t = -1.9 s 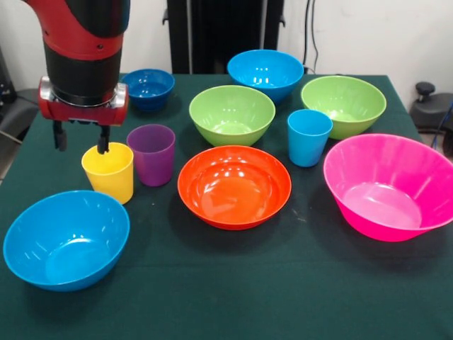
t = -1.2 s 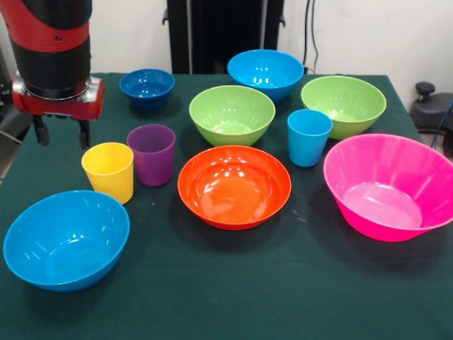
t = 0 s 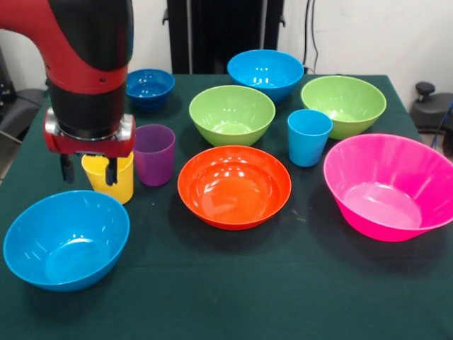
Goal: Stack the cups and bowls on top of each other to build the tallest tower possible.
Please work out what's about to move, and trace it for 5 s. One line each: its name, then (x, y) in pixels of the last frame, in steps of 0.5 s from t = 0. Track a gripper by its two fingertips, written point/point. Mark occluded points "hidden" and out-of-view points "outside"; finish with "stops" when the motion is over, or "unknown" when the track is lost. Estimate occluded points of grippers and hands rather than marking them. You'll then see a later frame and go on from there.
gripper: (108, 183)/(78, 181) (111, 194)/(80, 193) (98, 188)/(66, 186) (87, 182)/(54, 179) (84, 180)/(51, 177) (78, 177)/(45, 172) (80, 175)/(47, 170) (87, 175)/(54, 171) (92, 176)/(59, 171) (87, 172)/(55, 167) (81, 172)/(48, 167)

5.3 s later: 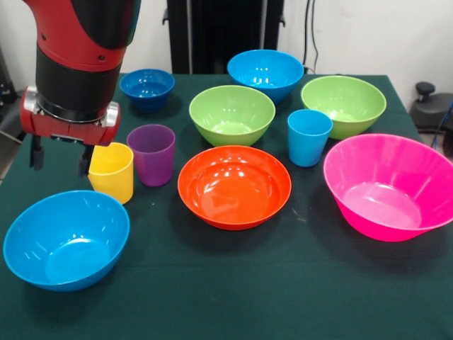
large blue bowl: (67, 240) (67, 240) (67, 240) (67, 240) (67, 240) (67, 240) (64, 239) (61, 236) (60, 234) (63, 231) (63, 231)
gripper: (80, 176)/(47, 171) (83, 181)/(50, 176) (95, 185)/(63, 181) (102, 187)/(70, 183) (109, 191)/(79, 188) (117, 195)/(88, 193) (124, 197)/(96, 195) (131, 198)/(103, 196) (134, 200)/(106, 198) (135, 205)/(108, 204) (135, 207)/(108, 205)

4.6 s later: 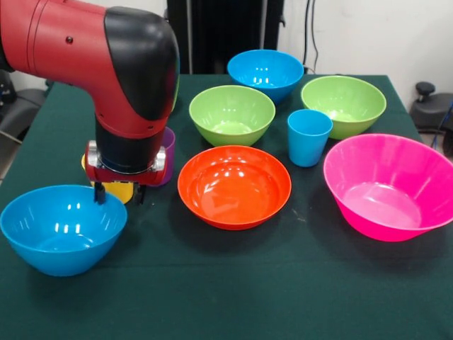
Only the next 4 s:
large blue bowl: (64, 230) (63, 231) (62, 235) (62, 237) (62, 237) (62, 236) (61, 225) (80, 216) (107, 210)
yellow cup: (108, 174) (108, 174) (107, 175) (105, 176) (105, 176) (106, 175) (108, 174) (112, 166) (114, 161)
gripper: (136, 206)/(108, 204) (134, 207)/(107, 205) (129, 206)/(102, 205) (124, 205)/(96, 203) (124, 204)/(96, 202) (128, 204)/(99, 202) (144, 209)/(116, 208) (153, 215)/(126, 214) (160, 217)/(134, 217)

